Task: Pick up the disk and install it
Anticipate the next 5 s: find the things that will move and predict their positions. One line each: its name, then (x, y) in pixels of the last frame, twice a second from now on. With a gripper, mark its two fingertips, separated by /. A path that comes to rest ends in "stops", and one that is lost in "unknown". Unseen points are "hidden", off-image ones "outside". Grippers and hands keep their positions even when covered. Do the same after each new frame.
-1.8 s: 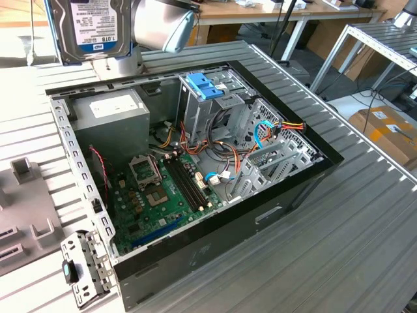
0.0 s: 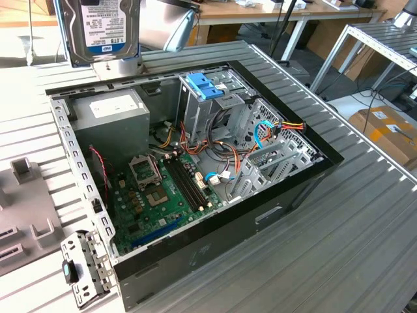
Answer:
hard disk in blue caddy: (98, 19) (101, 19) (103, 20) (105, 21) (109, 22) (111, 23) (113, 24) (115, 25) (117, 26) (120, 27) (121, 28)
gripper: outside/(91, 7) outside/(93, 7) outside/(95, 8) outside/(99, 9) (95, 1)/(103, 11) (97, 2)/(105, 12) (99, 3)/(106, 12) (101, 4)/(109, 13) (103, 5)/(111, 14) (106, 6)/(114, 16) (107, 7)/(116, 17)

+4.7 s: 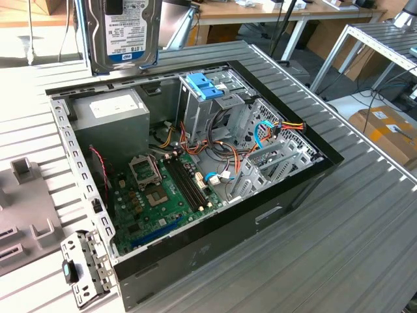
hard disk in blue caddy: (121, 27) (122, 28) (123, 28) (124, 29) (125, 30) (126, 32) (127, 33) (128, 34) stops
gripper: (107, 6)/(115, 16) (108, 7)/(116, 17) (108, 8)/(116, 17) (109, 8)/(117, 18) (110, 10)/(118, 19) (111, 11)/(119, 21) (112, 12)/(120, 22) (113, 14)/(122, 24) stops

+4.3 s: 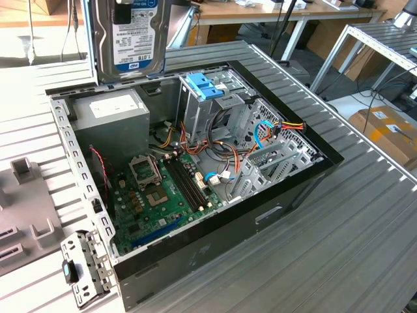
hard disk in blue caddy: (129, 35) (129, 36) (130, 37) (131, 38) (132, 38) (133, 40) (134, 41) (134, 41) (135, 42) stops
gripper: (114, 15)/(123, 25) (114, 15)/(123, 26) (115, 16)/(124, 26) (115, 17)/(124, 27) (116, 18)/(125, 28) (117, 19)/(126, 29) (118, 20)/(127, 30) (119, 21)/(128, 31) (120, 22)/(129, 33) stops

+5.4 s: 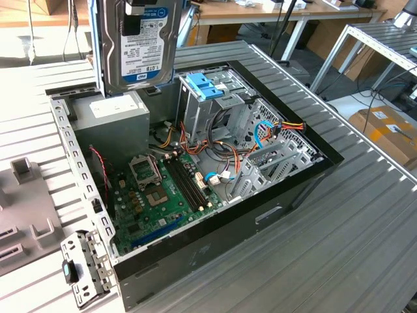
hard disk in blue caddy: (138, 46) (139, 47) (141, 49) (143, 51) (146, 54) (147, 56) (149, 57) (150, 58) (152, 58) (153, 60) (154, 61)
gripper: (122, 25)/(132, 36) (123, 26)/(133, 37) (125, 28)/(135, 40) (127, 31)/(137, 43) (130, 36)/(140, 48) (131, 39)/(141, 51) (132, 41)/(142, 53) (133, 43)/(143, 55) (134, 45)/(144, 57) (135, 47)/(146, 59) (136, 49)/(147, 61)

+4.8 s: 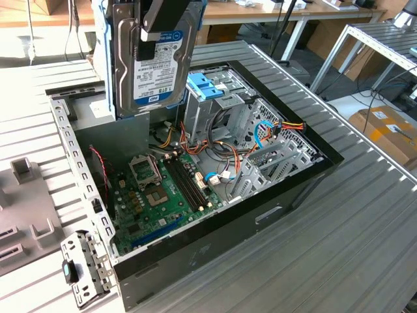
hard disk in blue caddy: (154, 61) (155, 62) (157, 63) (158, 65) (160, 67) (161, 69) (163, 72) (164, 75) (166, 79) (168, 82) (170, 87)
gripper: (136, 48)/(146, 61) (137, 50)/(147, 62) (138, 52)/(148, 64) (139, 54)/(150, 67) (141, 57)/(152, 70) (142, 59)/(153, 73) (144, 62)/(155, 75) (145, 63)/(156, 77) (147, 67)/(158, 81) (150, 72)/(161, 86) (152, 77)/(164, 92)

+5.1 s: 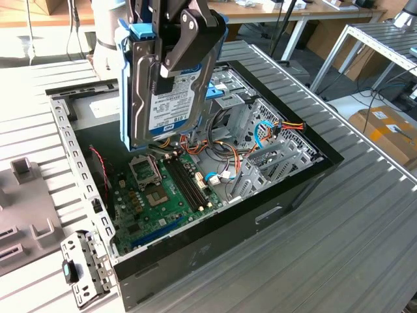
hard disk in blue caddy: (170, 88) (173, 93) (176, 98) (180, 105) (181, 108) (183, 110) (184, 113) (185, 116) (186, 117) (186, 118) (187, 120)
gripper: (153, 78)/(164, 93) (156, 83)/(167, 98) (159, 89)/(171, 104) (164, 97)/(176, 113) (166, 102)/(179, 118) (168, 105)/(181, 122) (169, 107)/(181, 124) (169, 109)/(182, 125) (170, 110)/(183, 126) (170, 111)/(183, 128) (171, 114)/(184, 130)

